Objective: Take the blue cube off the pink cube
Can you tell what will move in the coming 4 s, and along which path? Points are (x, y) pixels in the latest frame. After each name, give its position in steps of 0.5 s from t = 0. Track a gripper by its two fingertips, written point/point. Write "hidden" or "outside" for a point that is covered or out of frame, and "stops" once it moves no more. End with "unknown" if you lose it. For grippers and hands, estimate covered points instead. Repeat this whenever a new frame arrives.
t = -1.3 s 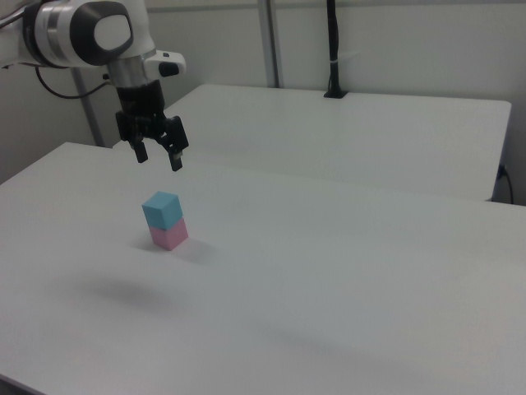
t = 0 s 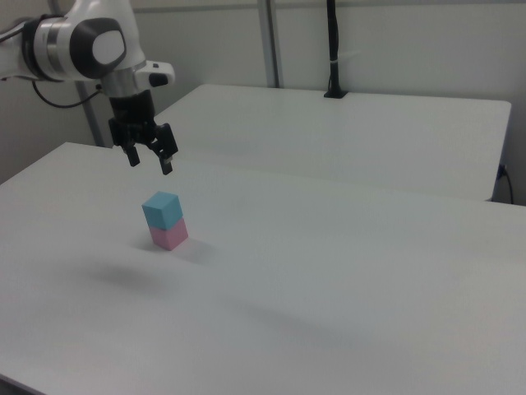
blue cube: (163, 211) (163, 211) (163, 209) (163, 208) (194, 221) (243, 242) (260, 249) stops
gripper: (169, 173)/(139, 166) (156, 195)/(131, 186) (170, 203)/(146, 196) (173, 214)/(153, 209) (196, 205)/(179, 202) (260, 238)/(242, 234) (280, 245)/(250, 237) (230, 180)/(198, 175) (183, 161)/(149, 155)

